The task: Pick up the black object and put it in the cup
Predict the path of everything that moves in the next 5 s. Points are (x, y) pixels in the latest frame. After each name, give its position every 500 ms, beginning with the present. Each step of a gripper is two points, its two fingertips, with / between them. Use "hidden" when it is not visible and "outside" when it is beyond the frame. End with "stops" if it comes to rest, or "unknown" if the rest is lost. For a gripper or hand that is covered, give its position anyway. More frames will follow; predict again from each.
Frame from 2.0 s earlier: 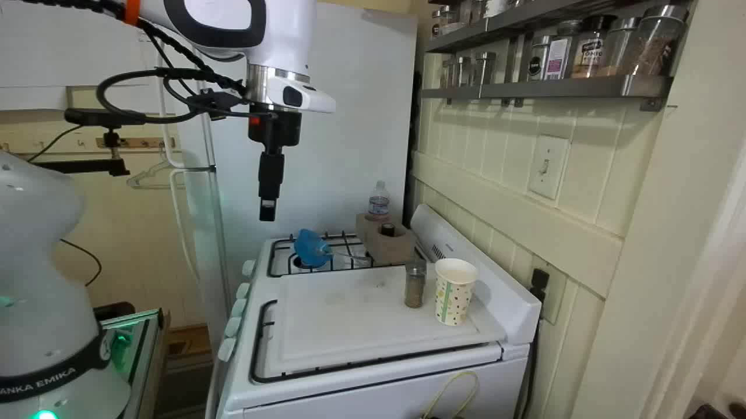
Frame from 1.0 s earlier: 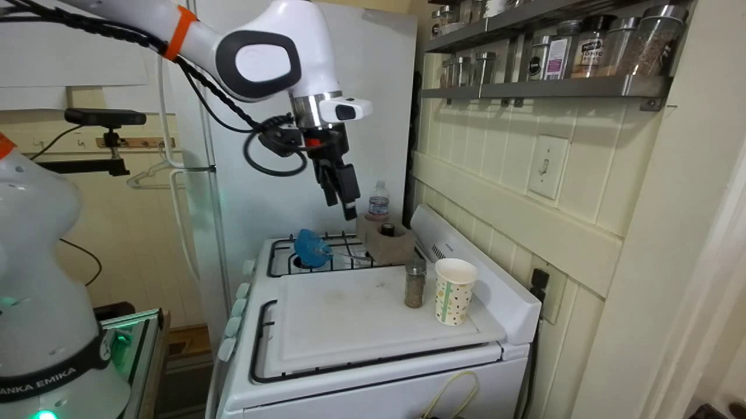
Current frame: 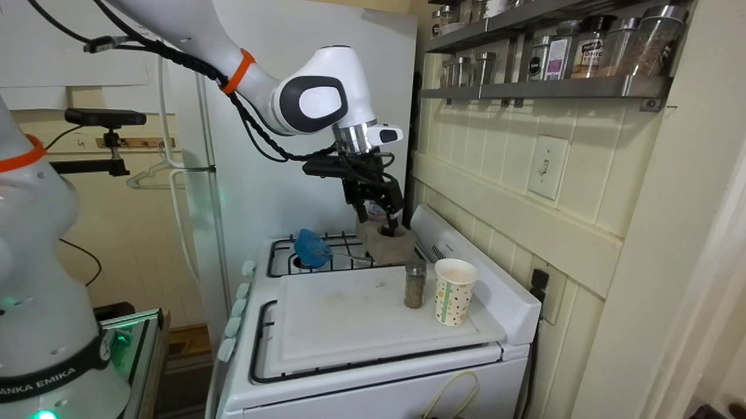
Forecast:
black cylinder: (387, 239) (387, 239) (387, 239) (387, 239) (387, 239) (387, 239) (387, 239) (402, 223) (422, 202) (442, 181) (446, 194)
gripper: (394, 228)/(366, 222) (396, 219)/(366, 214) (406, 231)/(376, 229) (409, 220)/(380, 221) (406, 224)/(379, 223) (401, 228)/(378, 227) (396, 230)/(383, 230) (398, 202)/(384, 202) (418, 148)/(402, 152) (445, 159)/(428, 163) (457, 190)/(441, 190)

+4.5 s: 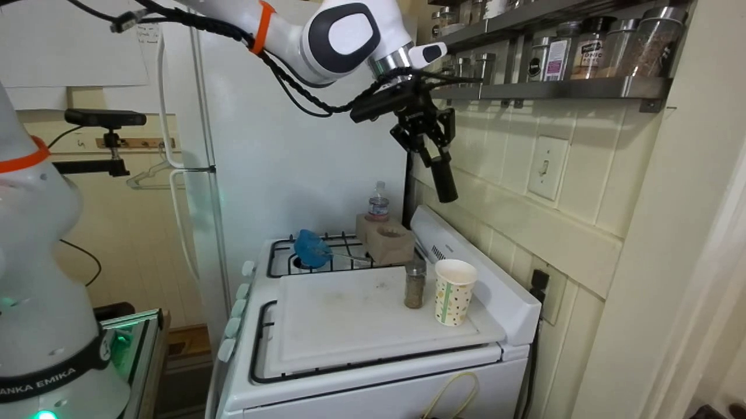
black cylinder: (443, 179) (446, 196) (449, 212) (451, 228) (452, 242) (452, 252) (458, 263) (463, 272) (457, 277) (451, 274) (445, 272)
gripper: (447, 161)/(431, 165) (456, 193)/(441, 191) (454, 208)/(442, 200) (456, 224)/(446, 213) (460, 235)/(449, 224) (460, 245)/(448, 235) (465, 257)/(452, 248) (472, 265)/(459, 257) (460, 267)/(448, 259) (448, 257)/(437, 250) (447, 261)/(436, 254)

